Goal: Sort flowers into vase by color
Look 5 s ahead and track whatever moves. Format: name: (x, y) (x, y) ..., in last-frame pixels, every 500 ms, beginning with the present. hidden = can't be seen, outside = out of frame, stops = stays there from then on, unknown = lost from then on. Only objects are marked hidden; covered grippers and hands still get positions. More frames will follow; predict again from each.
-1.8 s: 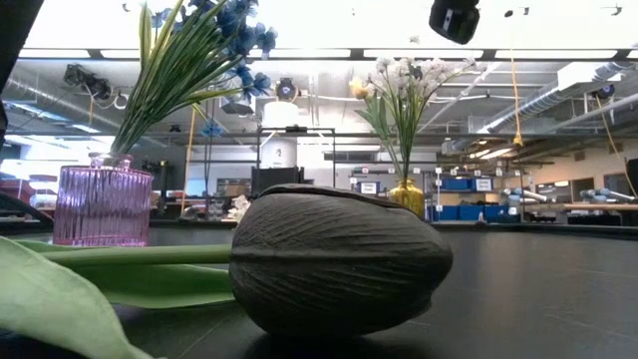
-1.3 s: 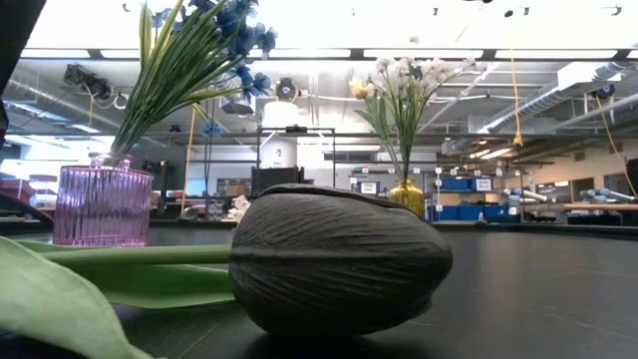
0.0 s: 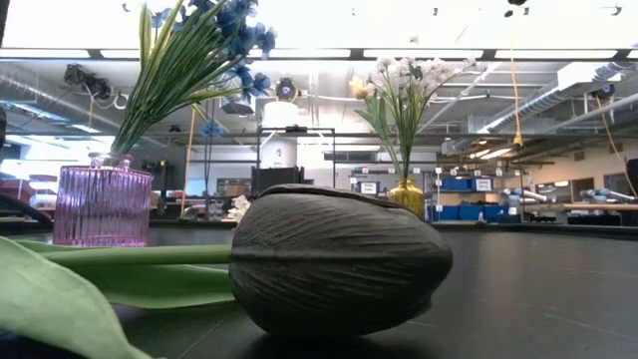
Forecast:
black tulip with green stem: hidden hidden hidden hidden hidden hidden (94, 46) (104, 66) (105, 74) (105, 75) (112, 68)

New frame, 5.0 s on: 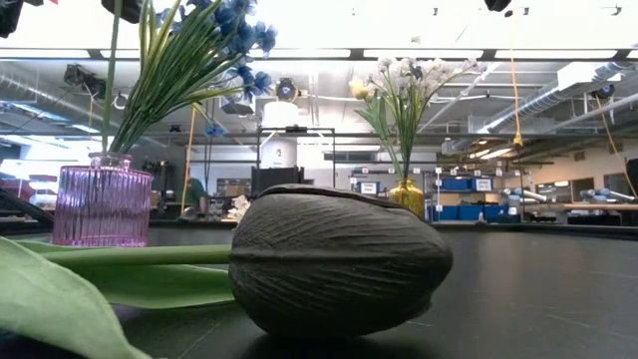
black tulip with green stem: (112, 68) (125, 60) stops

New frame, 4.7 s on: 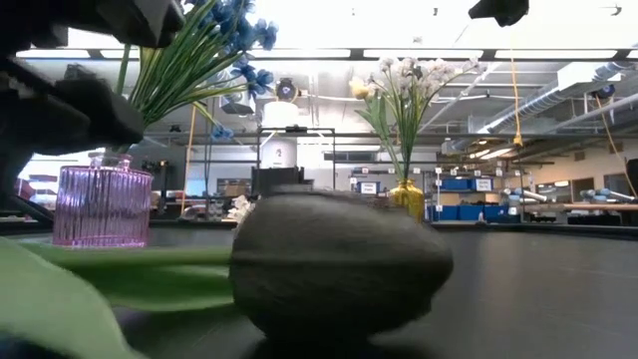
black tulip with green stem: (239, 273) (244, 260) (248, 246) hidden hidden hidden hidden (31, 20) (29, 18) hidden hidden

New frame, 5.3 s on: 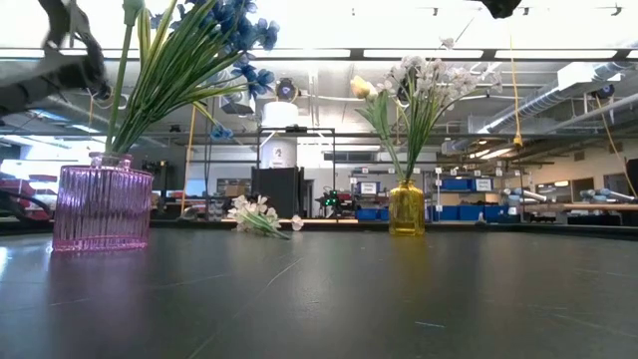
black tulip with green stem: (72, 22) (58, 28) hidden hidden hidden (96, 58) (90, 57) (83, 55) (73, 59) (71, 59) (66, 46)

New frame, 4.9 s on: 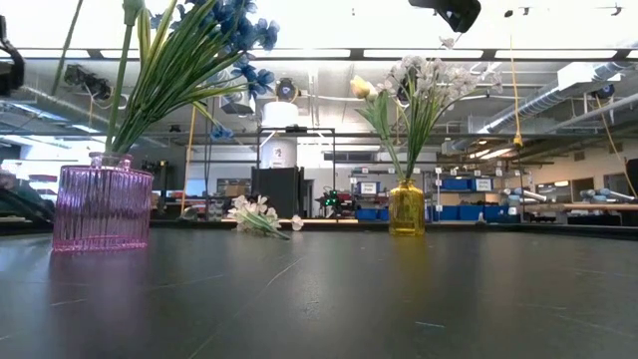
black tulip with green stem: (124, 60) (124, 60) (124, 60) (124, 60) (124, 60) (124, 60) (124, 60) (124, 60) (127, 60) (134, 60) (142, 60)
black tulip with green stem: (66, 48) (67, 40) (68, 40) (78, 46) (81, 52) (85, 62) (88, 66) (91, 69) (93, 72) stops

